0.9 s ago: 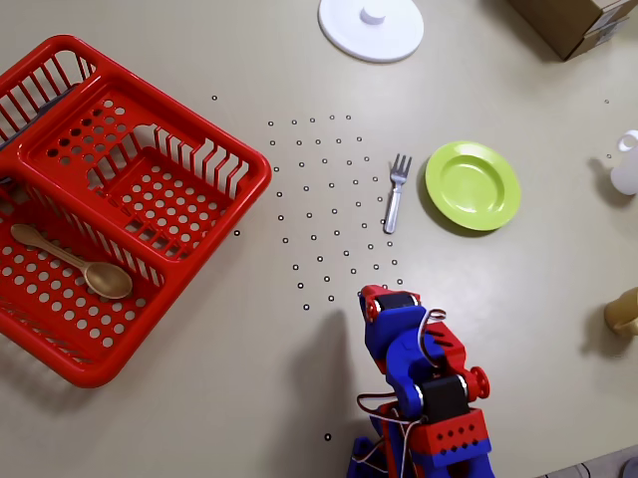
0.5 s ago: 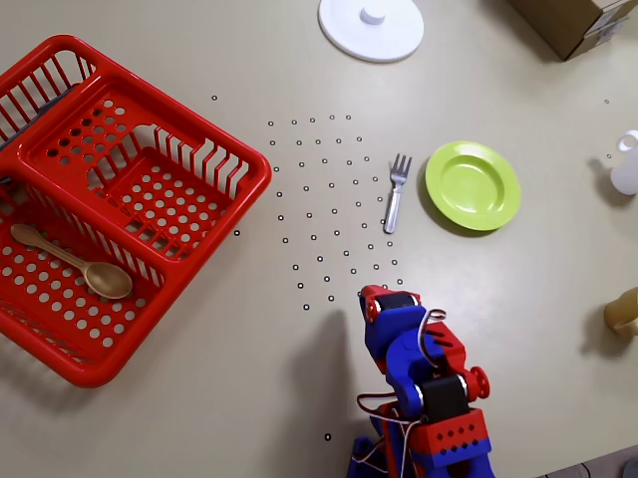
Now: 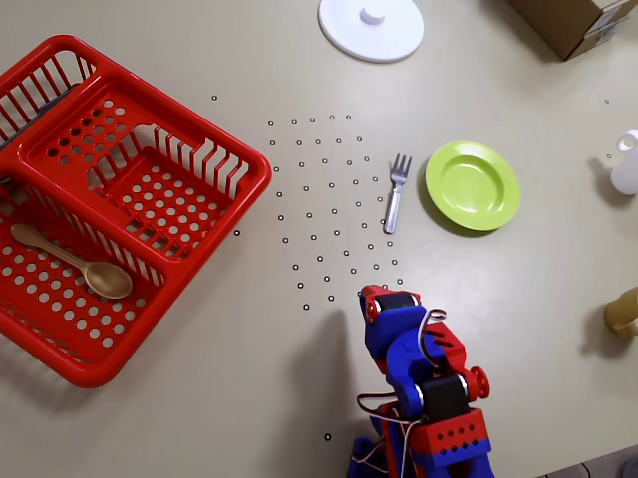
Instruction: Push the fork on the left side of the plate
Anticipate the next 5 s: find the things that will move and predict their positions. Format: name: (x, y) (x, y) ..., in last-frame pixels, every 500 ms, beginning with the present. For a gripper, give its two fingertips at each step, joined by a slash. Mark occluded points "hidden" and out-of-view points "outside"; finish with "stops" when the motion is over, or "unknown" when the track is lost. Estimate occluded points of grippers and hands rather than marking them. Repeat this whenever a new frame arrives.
red and blue gripper: (361, 296)/(366, 289) (361, 296)/(366, 289) (355, 292)/(360, 285) (352, 257)/(358, 251) (356, 218)/(362, 214) (363, 204)/(369, 201) (372, 206)/(378, 203) (382, 208)/(388, 205) (392, 210)/(398, 207) (402, 211)/(408, 208) (405, 210)/(411, 207)

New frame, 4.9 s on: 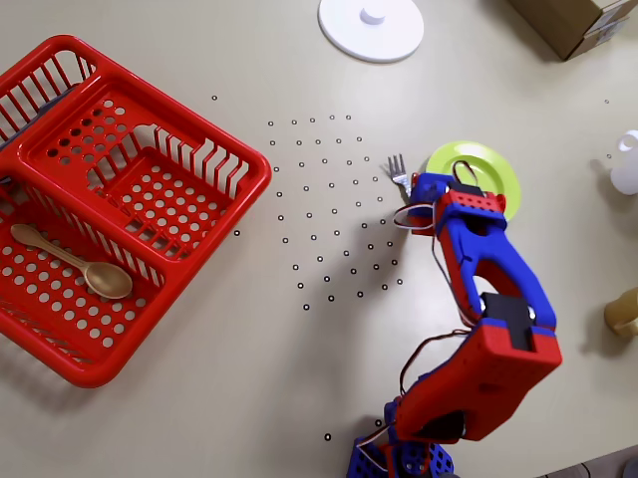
red and blue gripper: (408, 211)/(414, 208) (395, 204)/(401, 201) (396, 195)/(402, 192) (397, 186)/(403, 183) (403, 183)/(409, 180) (401, 181)/(407, 177) (385, 188)/(391, 183) (369, 214)/(375, 209) (353, 240)/(359, 234) (357, 265)/(362, 258) (360, 291)/(365, 283)

